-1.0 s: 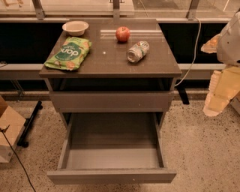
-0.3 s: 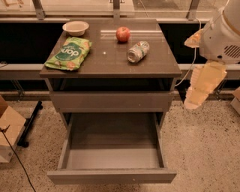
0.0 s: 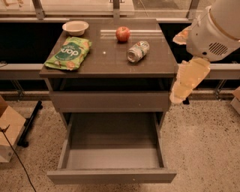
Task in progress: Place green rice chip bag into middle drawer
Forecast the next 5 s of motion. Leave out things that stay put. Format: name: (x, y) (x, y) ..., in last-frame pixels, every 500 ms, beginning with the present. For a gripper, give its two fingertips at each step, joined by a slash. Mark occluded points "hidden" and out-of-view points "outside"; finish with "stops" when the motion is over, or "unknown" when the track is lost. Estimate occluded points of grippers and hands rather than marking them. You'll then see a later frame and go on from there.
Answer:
robot gripper: (175, 100)/(174, 40) (145, 87)/(151, 34) (116, 75)/(127, 32) (108, 76)/(120, 34) (91, 72)/(103, 36) (78, 68)/(89, 37) (71, 65)/(83, 37) (64, 62)/(77, 37) (60, 61)/(73, 39) (62, 60)/(70, 46) (64, 58)/(67, 52)

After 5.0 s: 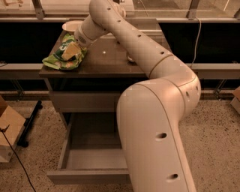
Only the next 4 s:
green rice chip bag: (67, 53) (74, 53) (82, 60) (93, 96) (103, 133) (103, 147) (103, 150) (105, 147) (106, 139)
robot gripper: (64, 58)/(67, 52) (73, 55)/(76, 49) (83, 60)/(86, 54) (93, 96)/(96, 88) (104, 131)/(106, 122) (103, 146)/(105, 138) (103, 150)/(105, 142) (104, 147)/(107, 140) (106, 138)/(108, 133)

